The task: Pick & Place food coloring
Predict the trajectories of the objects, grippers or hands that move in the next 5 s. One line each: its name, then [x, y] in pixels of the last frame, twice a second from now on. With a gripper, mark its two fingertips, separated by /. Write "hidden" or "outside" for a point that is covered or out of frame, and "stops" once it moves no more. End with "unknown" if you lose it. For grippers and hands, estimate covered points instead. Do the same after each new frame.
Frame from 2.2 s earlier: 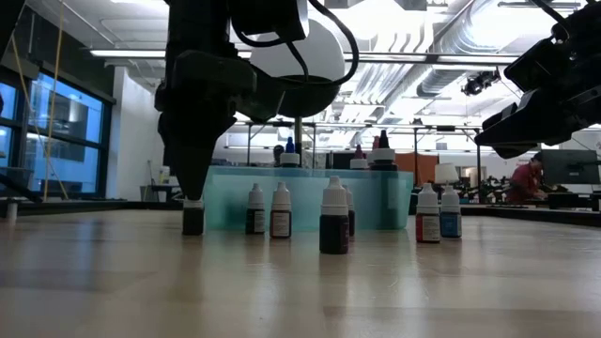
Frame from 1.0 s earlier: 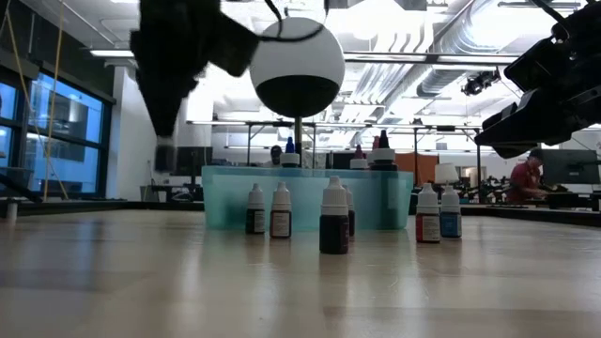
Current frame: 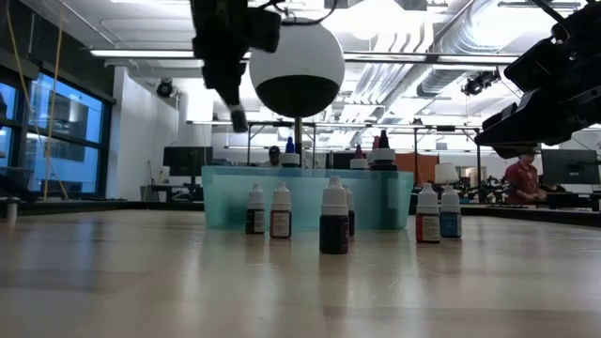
small dark food coloring bottle with white cap: [237, 115] [269, 127] [290, 151] [286, 173] hidden hidden hidden hidden hidden hidden hidden
robot's left gripper: [236, 108]/[236, 105] [267, 119]/[268, 117] [286, 140]/[289, 138] [281, 158]/[286, 156] [284, 186]/[288, 186] [283, 192]/[287, 192] [277, 192]/[282, 192] [276, 202]/[281, 202] [269, 205]/[284, 206] [282, 193]/[298, 193] [276, 149]/[290, 148]

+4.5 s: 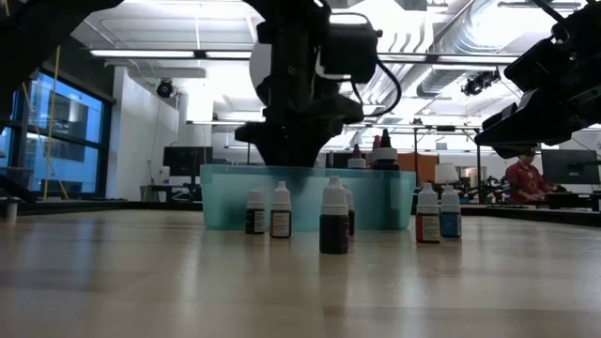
robot's left gripper: [282, 193]/[298, 193] [276, 149]/[290, 148] [282, 81]/[296, 73] outside outside [194, 119]/[203, 94] [213, 137]/[205, 129] [237, 181]/[243, 178] [222, 151]/[240, 143] [259, 154]/[280, 143] [232, 158]/[260, 152]

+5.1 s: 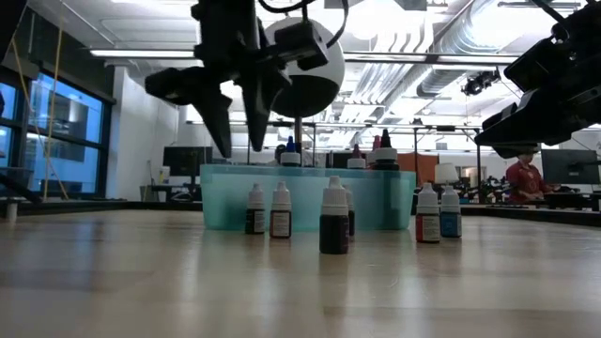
small dark food coloring bottle with white cap: [255, 210] [255, 210] [255, 210] [255, 210] [255, 210] [255, 210] [257, 210] [259, 210] [260, 210] [259, 195] [267, 118]
small orange-labeled food coloring bottle: [281, 211] [281, 211] [281, 211] [246, 219] [217, 225] stops
robot's left gripper: [229, 159]/[256, 153] [255, 156]/[283, 148] [246, 168]/[298, 154] [235, 197]/[285, 189] [238, 203]/[288, 197] [239, 203]/[287, 197] [249, 202]/[276, 199] [252, 202]/[269, 200] [257, 201]/[264, 200] [257, 185]/[263, 184] [262, 110]/[268, 107]

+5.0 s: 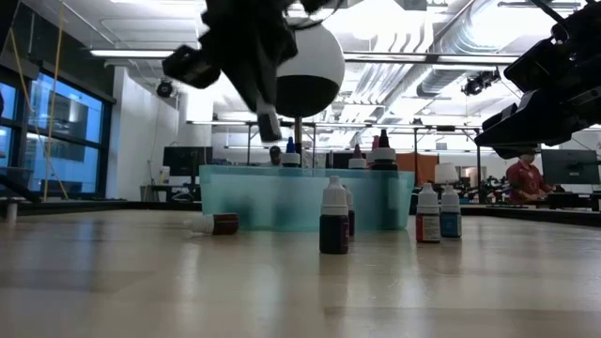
small dark food coloring bottle with white cap: [267, 118] [227, 88] [228, 103] [230, 136] [232, 164] [231, 179] hidden hidden hidden hidden hidden
robot's left gripper: [262, 110]/[268, 107] [224, 79]/[229, 76] [223, 91]/[225, 90] [240, 123]/[239, 123] [230, 152]/[229, 152] [229, 176]/[228, 176] [233, 182]/[232, 181] [228, 194]/[227, 193] [229, 195]/[227, 193] [227, 192]/[224, 190] [207, 174]/[202, 167]

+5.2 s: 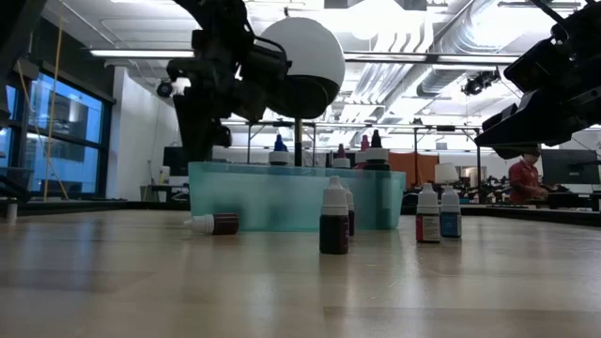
robot's left gripper: [195, 167]/[189, 158] [181, 145]/[174, 134] [139, 112]/[127, 96] [156, 128]/[157, 116] [116, 195]/[117, 188] [139, 233]/[143, 233] [152, 242]/[154, 249] [163, 256]/[162, 267] [172, 259]/[173, 270] [171, 255]/[175, 266] [174, 252]/[181, 262]

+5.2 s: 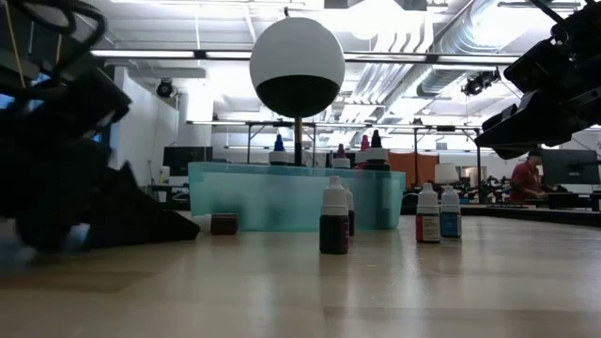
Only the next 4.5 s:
small orange-labeled food coloring bottle: [211, 223] [215, 223] [218, 223] [221, 224] [229, 224] [237, 224] stops
robot's left gripper: [179, 249]/[187, 258] [185, 247]/[195, 256] [137, 252]/[141, 263] [171, 241]/[183, 249] [171, 250]/[180, 257] [182, 249]/[190, 257] [192, 240]/[201, 247] [192, 213]/[197, 219] [227, 171]/[228, 161] [268, 107]/[275, 94]

